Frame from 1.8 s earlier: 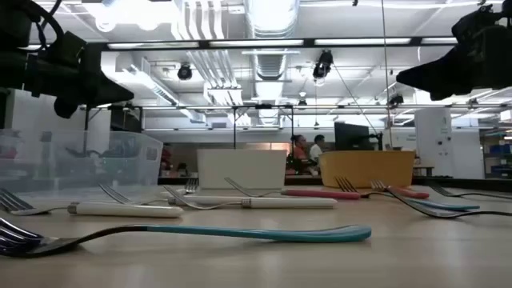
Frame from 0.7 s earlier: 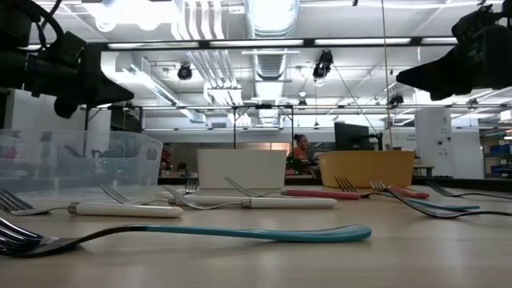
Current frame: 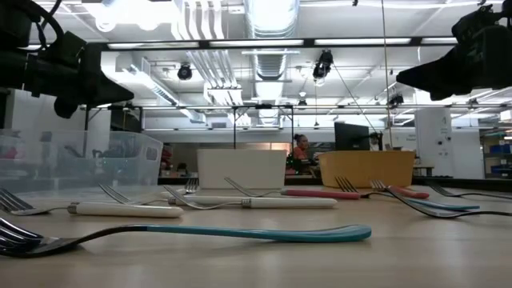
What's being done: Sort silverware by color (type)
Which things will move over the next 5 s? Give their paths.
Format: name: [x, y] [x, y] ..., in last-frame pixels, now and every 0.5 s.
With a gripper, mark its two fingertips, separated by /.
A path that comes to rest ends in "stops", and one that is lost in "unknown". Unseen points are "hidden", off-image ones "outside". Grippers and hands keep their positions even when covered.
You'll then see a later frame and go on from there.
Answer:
robot's left gripper: [132, 97]/[132, 97] [132, 97]/[132, 97] [132, 97]/[132, 97] [132, 97]/[132, 97] [132, 80]/[132, 80] [122, 6]/[122, 6] [127, 20]/[127, 20] stops
robot's right gripper: [397, 93]/[395, 94] [398, 93]/[395, 94] [398, 93]/[396, 94] [397, 92]/[396, 95] [392, 70]/[391, 75] [368, 34]/[368, 39] [339, 20]/[340, 25] [314, 57]/[316, 60] [306, 111]/[306, 113] [304, 167]/[303, 167] [294, 174]/[293, 174]

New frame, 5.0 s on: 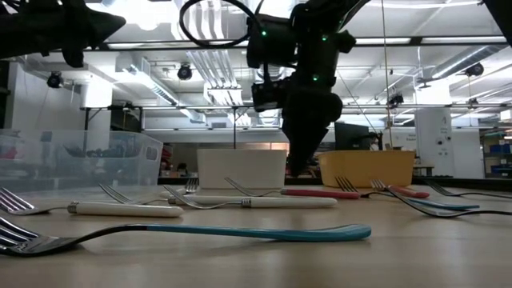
teal-handled fork: [410, 201] [410, 201] [410, 201] [410, 201] [409, 201] [408, 200] [410, 198] [412, 197] [382, 179] [297, 131] [259, 115]
robot's right gripper: [294, 174]/[293, 174] [283, 172]/[283, 172] [278, 170]/[281, 170] [363, 162]/[366, 160] [375, 182]/[381, 183] [370, 196]/[387, 199] [366, 198]/[381, 198] [373, 203]/[376, 203] [349, 169]/[351, 169] [278, 97]/[279, 98] [251, 82]/[252, 83]

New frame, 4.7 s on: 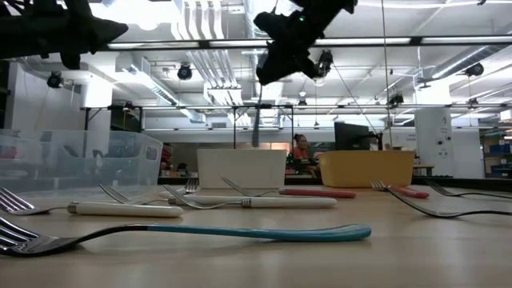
teal-handled fork: [258, 110] [259, 118] [260, 127] [259, 132] [258, 131] hidden hidden hidden hidden hidden hidden
robot's left gripper: [127, 29]/[127, 29] [127, 29]/[127, 29] [127, 29]/[127, 29] [128, 30]/[128, 30] [128, 30]/[128, 30] [128, 30]/[128, 30] [130, 33]/[130, 33] [158, 10]/[158, 10] [193, 51]/[193, 51] [224, 102]/[224, 102] [216, 116]/[216, 116]
robot's right gripper: [261, 84]/[262, 85] [256, 90]/[257, 91] [259, 115]/[260, 115] [258, 118]/[259, 118] [255, 117]/[257, 117] [255, 117]/[260, 117] [284, 112]/[288, 113] [313, 71]/[315, 74] [311, 78]/[312, 79] [315, 87]/[317, 88] [315, 87]/[317, 87]

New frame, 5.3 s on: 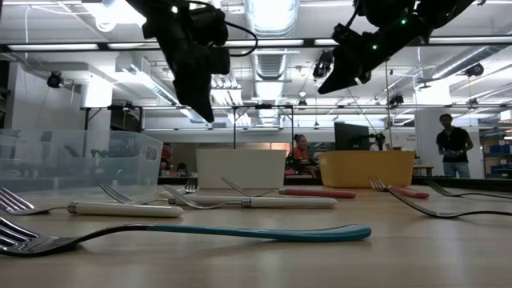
robot's left gripper: [210, 121]/[210, 121] [206, 117]/[206, 117] [205, 133]/[205, 133] [215, 150]/[215, 150] [201, 157]/[201, 157] [190, 162]/[190, 162] [184, 175]/[186, 176] [175, 181]/[184, 185] [179, 192]/[188, 195] [185, 194]/[189, 196] [202, 190]/[202, 190]
robot's right gripper: [319, 93]/[320, 94] [324, 91]/[325, 92] [332, 71]/[332, 73] [337, 72]/[336, 73] [337, 74]/[336, 76] stops

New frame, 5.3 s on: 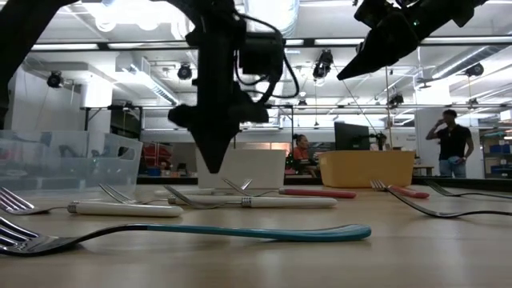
white-handled fork: [202, 190] [203, 190] [203, 190] [203, 190] [203, 190] [204, 191] [205, 191] [208, 191] [187, 190] [128, 186] [68, 182]
robot's left gripper: [212, 169]/[212, 169] [197, 160]/[197, 160] [211, 147]/[211, 147] [202, 164]/[202, 164] [199, 181]/[204, 182] [200, 195]/[206, 199] [204, 195]/[210, 198] [205, 205]/[206, 205] [201, 180]/[202, 181] [187, 120]/[188, 120] [93, 82]/[93, 82]

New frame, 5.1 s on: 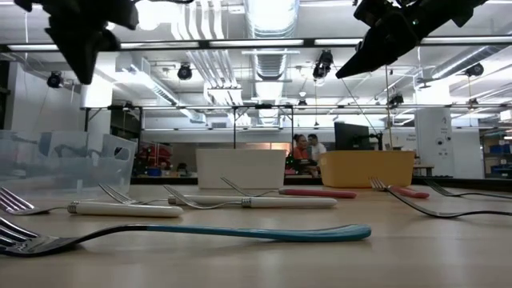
robot's left gripper: [84, 86]/[84, 86] [79, 99]/[79, 99] [148, 82]/[148, 82] [212, 63]/[212, 63] [225, 50]/[225, 50] [212, 61]/[212, 61] [196, 76]/[196, 76] [186, 57]/[186, 57] [185, 60]/[185, 60] [191, 71]/[191, 71] [196, 69]/[196, 69]
robot's right gripper: [337, 75]/[336, 76] [337, 77]/[336, 78] [335, 76]/[335, 77] [344, 87]/[345, 91] [337, 83]/[340, 87] [366, 133]/[370, 134] [407, 157]/[411, 157] [448, 160]/[458, 162] [412, 164]/[430, 168] [381, 178]/[400, 181] [387, 196]/[398, 196]

